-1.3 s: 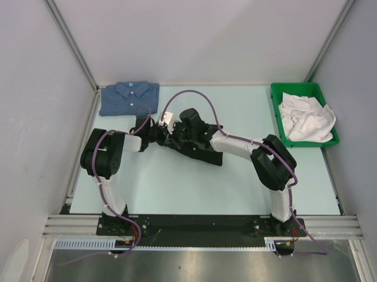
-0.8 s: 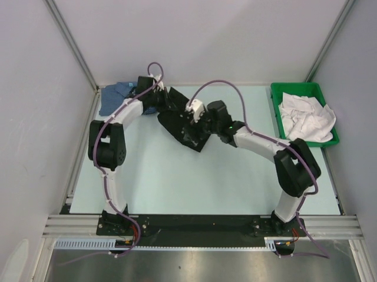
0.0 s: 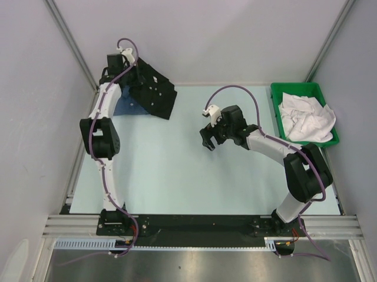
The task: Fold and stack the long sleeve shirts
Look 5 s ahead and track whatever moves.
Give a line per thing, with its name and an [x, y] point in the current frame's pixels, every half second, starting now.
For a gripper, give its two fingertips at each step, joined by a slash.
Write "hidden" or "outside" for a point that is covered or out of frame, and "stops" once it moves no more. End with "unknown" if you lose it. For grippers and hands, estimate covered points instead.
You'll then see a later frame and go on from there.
black folded shirt: [151, 90] [144, 85] [141, 85] [138, 88] [134, 93] [132, 93] [125, 92] [121, 93] [117, 94] [114, 95] [112, 96]
blue folded shirt: [129, 99] [129, 99] [129, 99] [128, 99] [127, 99] [125, 99] [122, 99] [119, 100] [116, 100] [114, 100] [112, 100]
robot's left gripper: [144, 80]/[144, 80] [145, 77]/[145, 77] [133, 75]/[133, 75] [127, 83]/[127, 83] [122, 89]/[122, 89] [120, 89]/[120, 89] [114, 89]/[115, 89] [111, 90]/[112, 90] [106, 91]/[106, 91] [102, 92]/[102, 92] [98, 93]/[99, 93]

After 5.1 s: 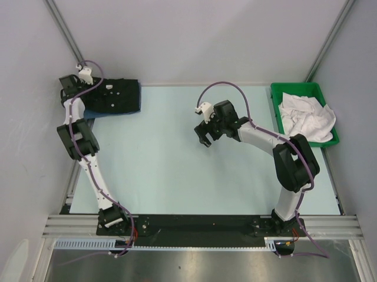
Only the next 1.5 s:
robot's left gripper: [94, 93]/[101, 94] [78, 81]/[95, 82] [95, 85]/[111, 86] [157, 114]/[171, 119]
robot's right gripper: [200, 142]/[212, 129] [200, 140]/[211, 127] [203, 140]/[215, 128] [227, 130]/[242, 124]

